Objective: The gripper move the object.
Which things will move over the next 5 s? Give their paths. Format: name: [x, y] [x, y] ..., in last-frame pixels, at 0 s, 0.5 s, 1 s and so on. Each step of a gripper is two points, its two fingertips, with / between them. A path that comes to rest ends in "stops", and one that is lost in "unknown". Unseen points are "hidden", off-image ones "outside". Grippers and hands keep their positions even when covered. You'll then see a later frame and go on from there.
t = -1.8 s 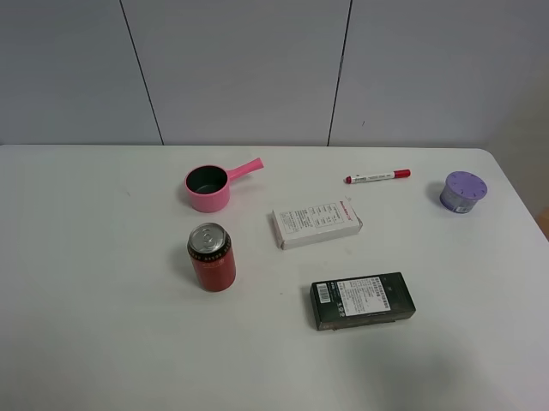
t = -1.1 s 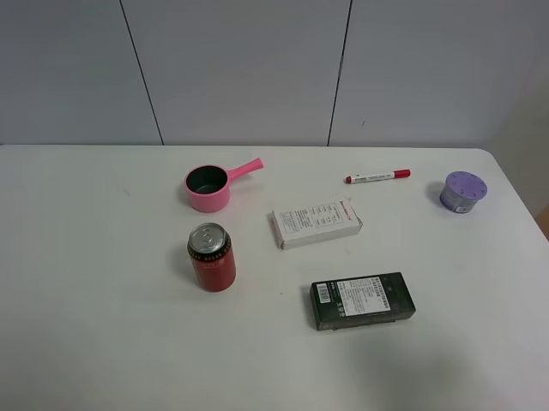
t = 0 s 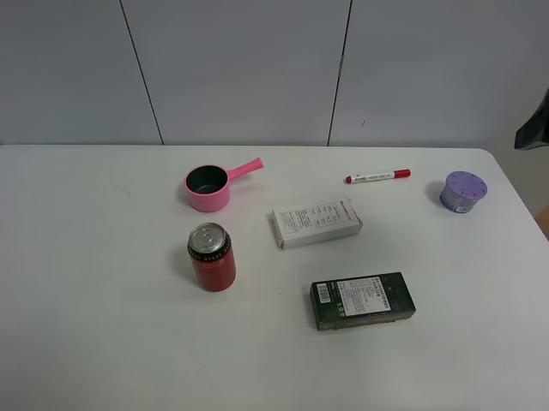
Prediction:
small purple-lidded container: [463, 192] [463, 192] [463, 192] [463, 192] [463, 192] [463, 192] [422, 172] [376, 150] [329, 128] [300, 145] [300, 163]
black robot gripper: [516, 148]/[547, 166] [491, 149]/[535, 166] [466, 150]/[522, 165] [446, 169]/[502, 183] [437, 183]/[491, 197] [433, 190]/[483, 203] [394, 175]/[440, 182] [351, 157]/[393, 157] [308, 138]/[346, 132] [282, 155]/[318, 150] [283, 173]/[318, 168]

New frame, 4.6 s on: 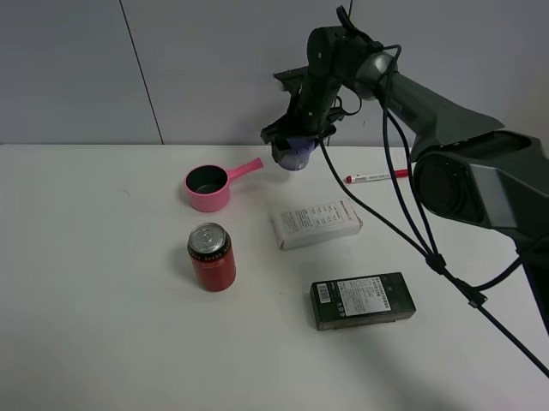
small purple-lidded container: [295, 150] [302, 166] [301, 175] stops
black robot gripper: [277, 160]/[313, 155] [285, 176]/[319, 171] [284, 184]/[318, 178] [279, 149]/[320, 145] [274, 114]/[323, 111] [270, 86]/[324, 85] outside [386, 23]/[460, 22] [500, 58]/[547, 64] [543, 97]/[547, 110] outside

